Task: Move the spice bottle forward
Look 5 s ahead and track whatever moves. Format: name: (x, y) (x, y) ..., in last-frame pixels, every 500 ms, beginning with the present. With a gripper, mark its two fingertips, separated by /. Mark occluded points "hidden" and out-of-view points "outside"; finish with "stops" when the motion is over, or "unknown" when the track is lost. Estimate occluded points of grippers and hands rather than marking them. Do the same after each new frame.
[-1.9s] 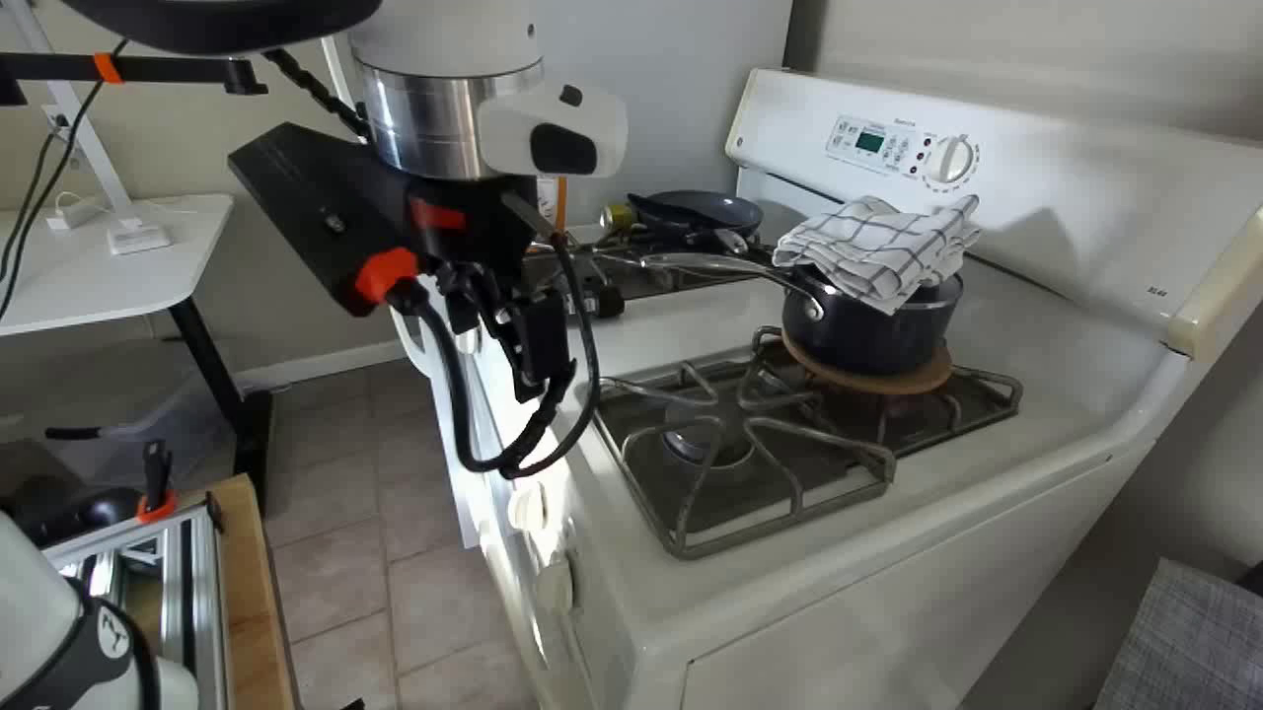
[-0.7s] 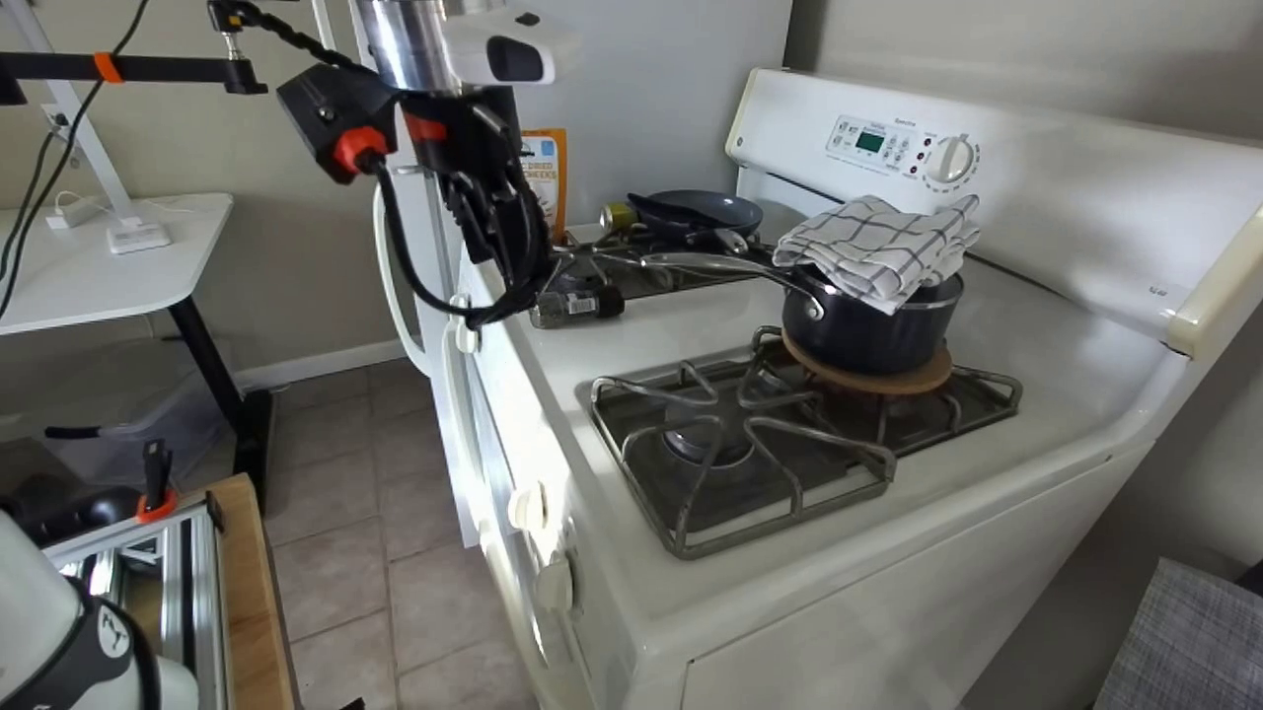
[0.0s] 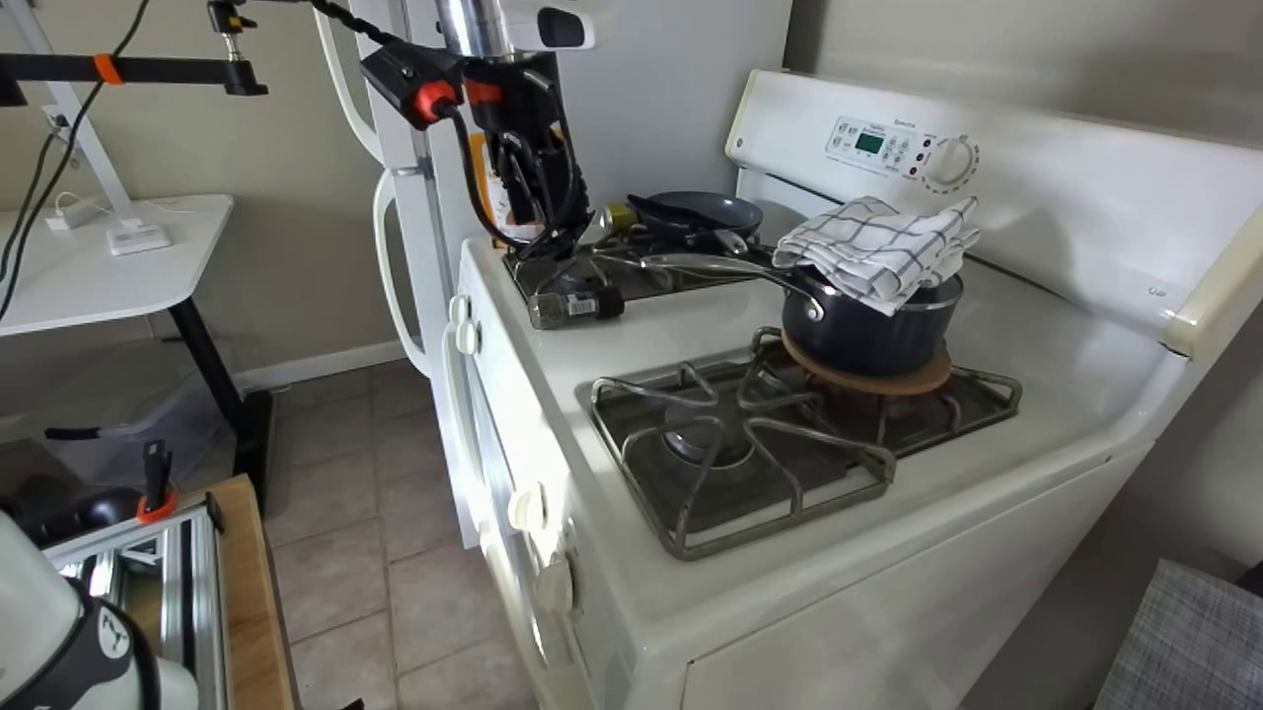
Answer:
glass spice bottle with black cap: (578, 306) (578, 306) (578, 306) (578, 306) (578, 306) (578, 306) (578, 306) (582, 305) (602, 294) (624, 267) (657, 225)
gripper: (563, 259)/(526, 226) (557, 257)/(523, 225) (547, 270)/(522, 248) (601, 292)/(574, 260) (614, 291)/(589, 257) (619, 312)/(599, 282) (622, 322)/(604, 294) (619, 319)/(608, 302) (646, 290)/(632, 277) (674, 252)/(656, 243) (704, 201)/(685, 198)

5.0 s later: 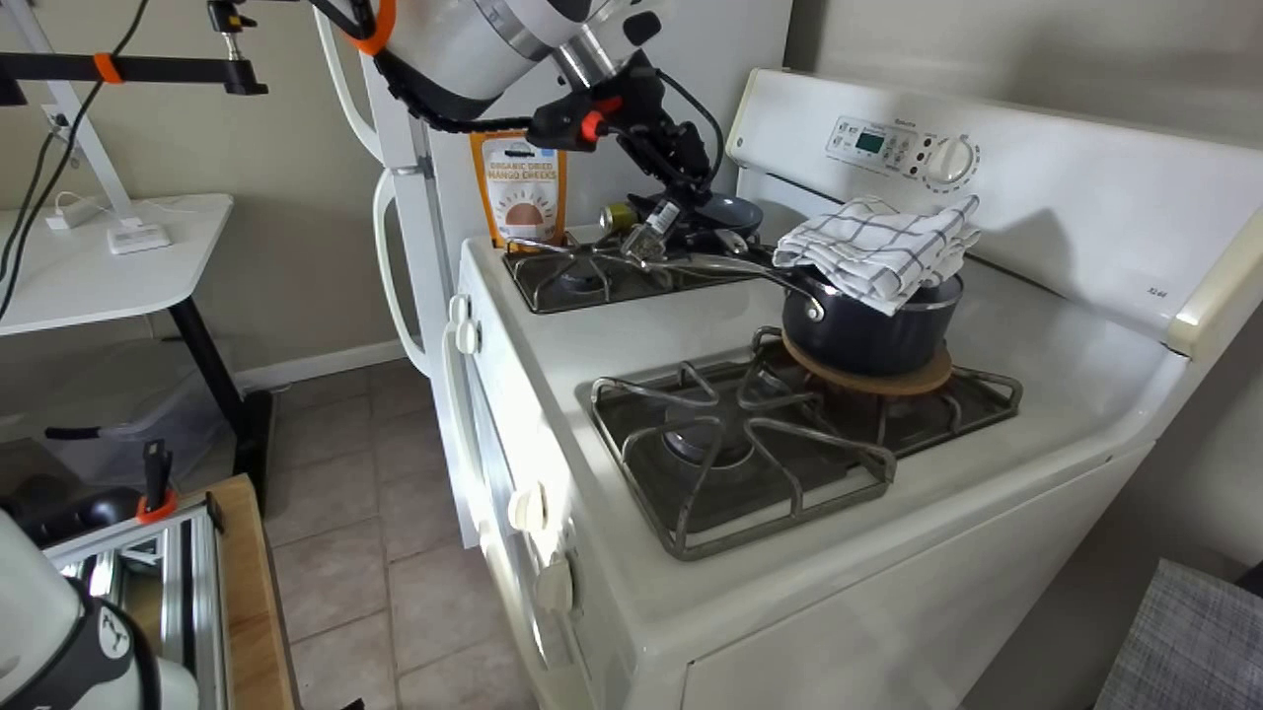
glass spice bottle with black cap: (657, 225) (680, 206) (703, 185) (774, 173) (807, 176) (801, 188) (795, 193) (792, 202) (794, 210) (796, 231) (797, 248)
gripper: (704, 201)/(685, 198) (728, 176)/(710, 175) (750, 145)/(730, 147) (831, 101)/(808, 108) (842, 142)/(824, 149) (841, 141)/(823, 147) (834, 143)/(814, 149) (828, 154)/(809, 160) (828, 164)/(809, 170) (823, 209)/(804, 213) (825, 223)/(805, 227)

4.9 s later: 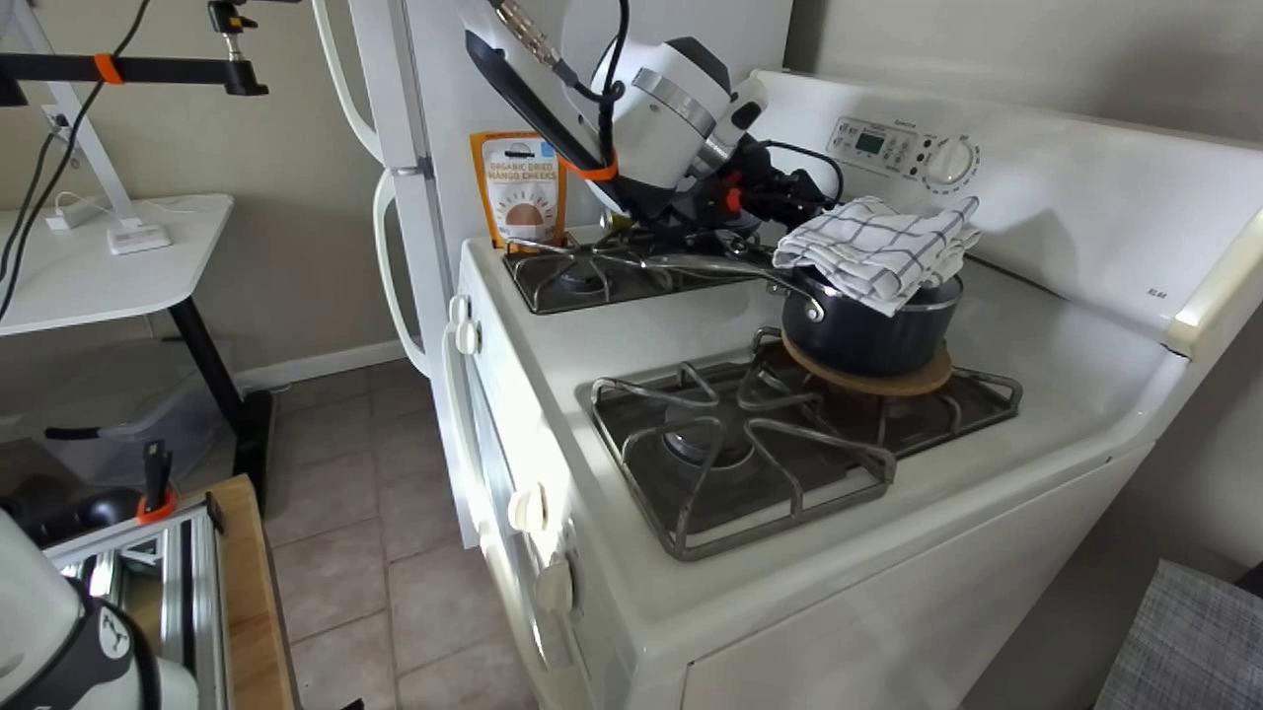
glass spice bottle with black cap: (797, 248) hidden hidden hidden hidden hidden hidden (795, 241) (788, 250) (780, 261) (774, 268)
gripper: (823, 223)/(803, 227) (834, 225)/(813, 228) (832, 227)/(810, 231) (830, 217)/(811, 218) (827, 216)/(814, 218) (833, 217)/(824, 218) (837, 210)/(828, 212) (825, 205)/(814, 207) (814, 211)/(800, 212) (812, 230)/(798, 231) (818, 240)/(791, 238)

